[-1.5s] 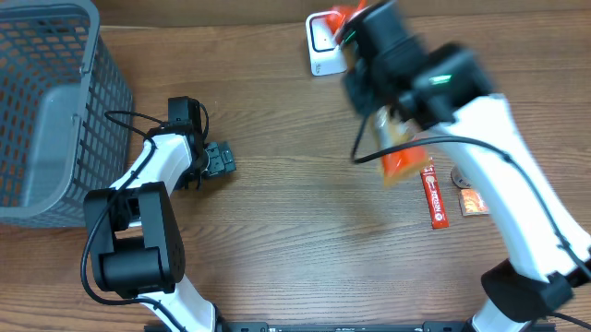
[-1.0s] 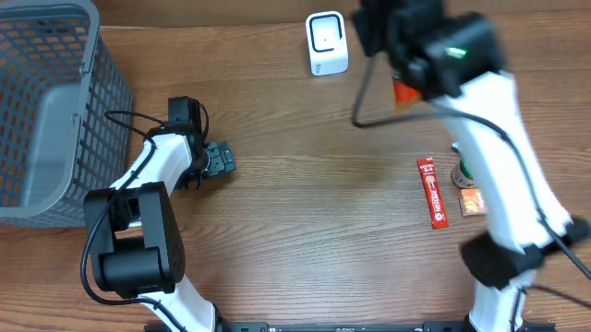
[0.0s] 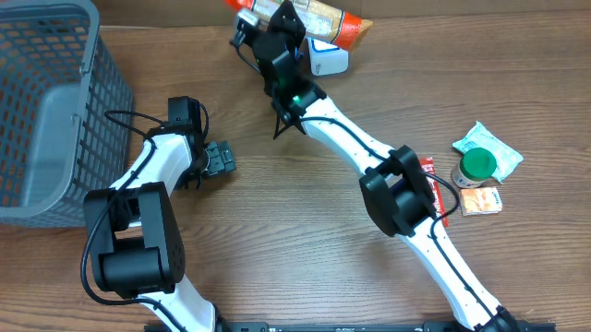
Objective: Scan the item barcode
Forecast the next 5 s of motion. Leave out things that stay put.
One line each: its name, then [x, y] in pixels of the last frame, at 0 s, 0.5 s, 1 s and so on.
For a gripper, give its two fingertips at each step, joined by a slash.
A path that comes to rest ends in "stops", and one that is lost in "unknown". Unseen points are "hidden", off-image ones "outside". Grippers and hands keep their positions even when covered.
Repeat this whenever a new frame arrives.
spaghetti pack with orange ends: [298, 15] [301, 12] [304, 9] [307, 6] [308, 10] [305, 12] [308, 9] [312, 6] [344, 46] [416, 123] [400, 166]
robot's right gripper: [287, 9]/[289, 4] [296, 10]/[297, 4] outside outside [297, 6]/[300, 1] [295, 8]/[298, 2] [299, 11]/[302, 6] outside [336, 40]/[341, 34] [410, 107]/[417, 106] [395, 151]/[403, 151]

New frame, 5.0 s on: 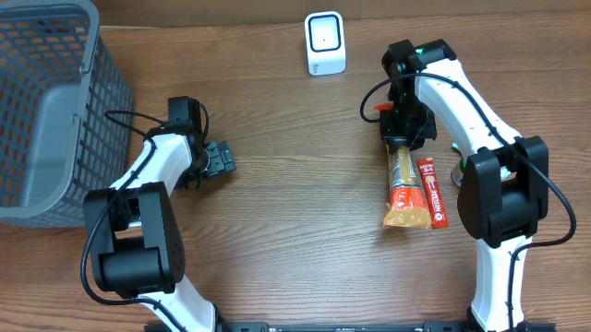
robot's right gripper: [395, 151]/[403, 151] [380, 151]/[417, 151] [376, 150]/[420, 150] [368, 131]/[411, 131] [362, 114]/[404, 114] [362, 81]/[409, 81] [384, 57]/[440, 54] [469, 54]/[542, 53] [545, 111]/outside outside [568, 187]/outside

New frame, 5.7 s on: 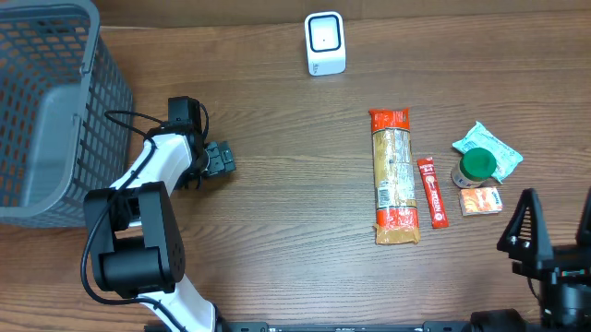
robot's left gripper: [187, 179]/[225, 166] [187, 179]/[225, 166] [187, 179]/[225, 166] [187, 179]/[225, 166] [187, 179]/[225, 166] [187, 179]/[225, 166] [187, 179]/[225, 166] [187, 179]/[225, 166] [180, 174]/[219, 161] [131, 138]/[182, 118] [131, 157]/[182, 136]
robot's right gripper: [529, 188]/outside [491, 179]/[548, 170] [464, 180]/[510, 181] [460, 184]/[506, 186] [454, 187]/[506, 183] stops

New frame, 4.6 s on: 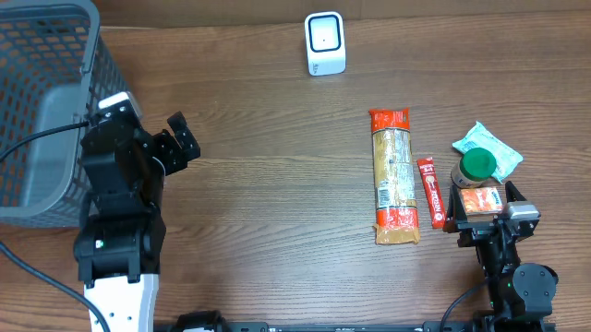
robot's left gripper: [127, 138]/[178, 117] [130, 166]/[182, 146] [119, 210]/[175, 188] [117, 205]/[173, 186] [103, 195]/[166, 190] [147, 186]/[198, 180] [173, 200]/[217, 191] [171, 197]/[221, 194] stops

